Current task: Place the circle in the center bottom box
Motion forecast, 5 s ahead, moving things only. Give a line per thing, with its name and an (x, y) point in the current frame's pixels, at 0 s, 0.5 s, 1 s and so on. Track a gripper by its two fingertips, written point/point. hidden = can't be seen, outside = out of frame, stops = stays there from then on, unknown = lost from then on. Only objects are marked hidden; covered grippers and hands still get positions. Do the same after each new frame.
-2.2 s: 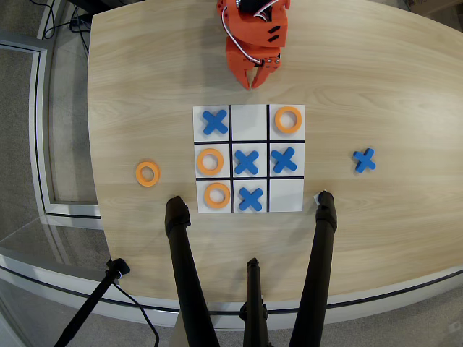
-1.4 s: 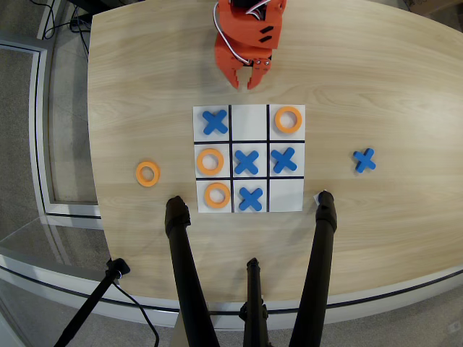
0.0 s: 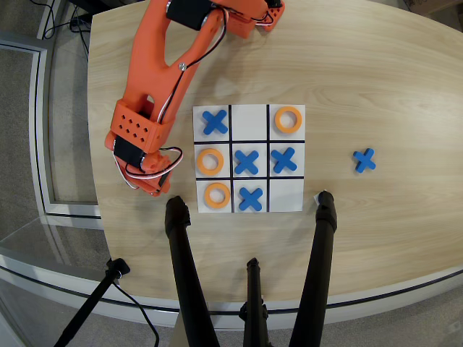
orange ring: hidden hidden hidden hidden hidden hidden (215, 126) (248, 103) (249, 113) (247, 116) (248, 119)
gripper: (148, 180)/(159, 187) (148, 180)/(158, 187) (149, 174)/(159, 180) (153, 167)/(163, 174) (157, 168)/(158, 169) (156, 182)/(158, 184) (238, 117)/(240, 118) (259, 106)/(262, 107) (258, 112)/(261, 113) (257, 117)/(260, 117) (259, 122)/(261, 123)

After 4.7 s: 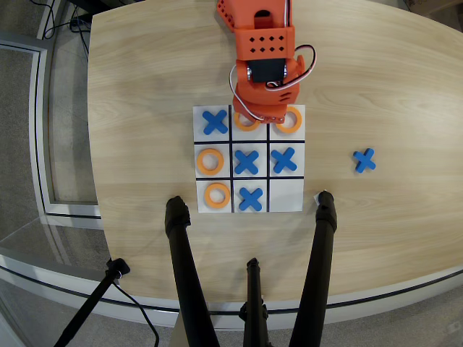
gripper: (257, 118)/(260, 118) (259, 122)/(262, 123) (256, 147)/(271, 150) (255, 83)/(271, 84) (255, 79)/(264, 79) (255, 83)/(255, 83) (213, 68)/(213, 68) (184, 16)/(184, 16) stops

